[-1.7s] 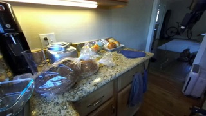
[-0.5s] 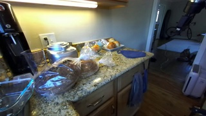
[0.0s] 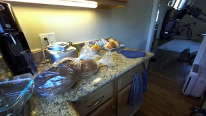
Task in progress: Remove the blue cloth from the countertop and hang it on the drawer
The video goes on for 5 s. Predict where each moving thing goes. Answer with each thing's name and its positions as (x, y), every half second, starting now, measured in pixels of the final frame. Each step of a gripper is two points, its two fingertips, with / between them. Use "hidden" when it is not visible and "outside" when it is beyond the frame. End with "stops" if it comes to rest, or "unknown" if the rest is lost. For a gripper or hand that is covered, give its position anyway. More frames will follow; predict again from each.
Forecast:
gripper: (168, 33)/(165, 36) (164, 33)/(160, 36) (163, 33)/(160, 36) (159, 32)/(159, 36) (152, 35)/(153, 38) (147, 38)/(149, 40) (147, 38)/(149, 40) (144, 40)/(147, 42) (138, 41)/(141, 43) (135, 41)/(138, 44) (133, 43)/(136, 46)

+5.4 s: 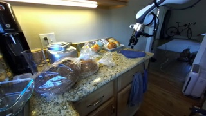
blue oven mitt: (132, 54) (132, 54) (132, 54) (132, 54) (132, 53) (133, 53) (136, 52) (141, 53) (144, 54) (145, 54) (154, 57)
gripper: (129, 46)/(132, 49) (126, 47)/(128, 50) (124, 49)/(126, 52) (123, 51)/(125, 53) (123, 52)/(124, 52) (124, 51)/(124, 51) (129, 47)/(129, 47) (138, 46)/(138, 46) (140, 47)/(140, 47) (141, 47)/(141, 47) (151, 46)/(152, 46)

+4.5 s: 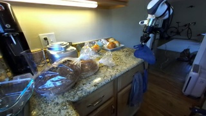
blue oven mitt: (145, 54) (155, 57) (163, 60) (162, 65) (162, 68) (164, 68) (168, 74) (167, 78) (162, 77) (160, 77) (158, 78)
gripper: (141, 47)/(142, 47) (152, 46)/(153, 46) (158, 50)/(159, 50) (155, 55)/(155, 55) (156, 57)/(156, 57) (157, 58)/(157, 58) (162, 64)/(163, 64) (161, 69)/(162, 69) (157, 67)/(157, 67) (156, 68)/(156, 68) (155, 68)/(155, 69)

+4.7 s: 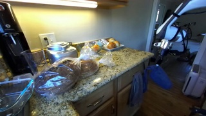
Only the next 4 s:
blue oven mitt: (160, 77) (157, 78) (155, 80) (154, 81) (153, 83) (147, 83) stops
gripper: (156, 68)/(156, 68) (153, 69)/(153, 69) (152, 71)/(152, 71) (151, 73)/(151, 74) (150, 75)/(151, 75) (150, 74)/(150, 75) (151, 73)/(152, 75) (157, 72)/(157, 74) (159, 67)/(159, 68)

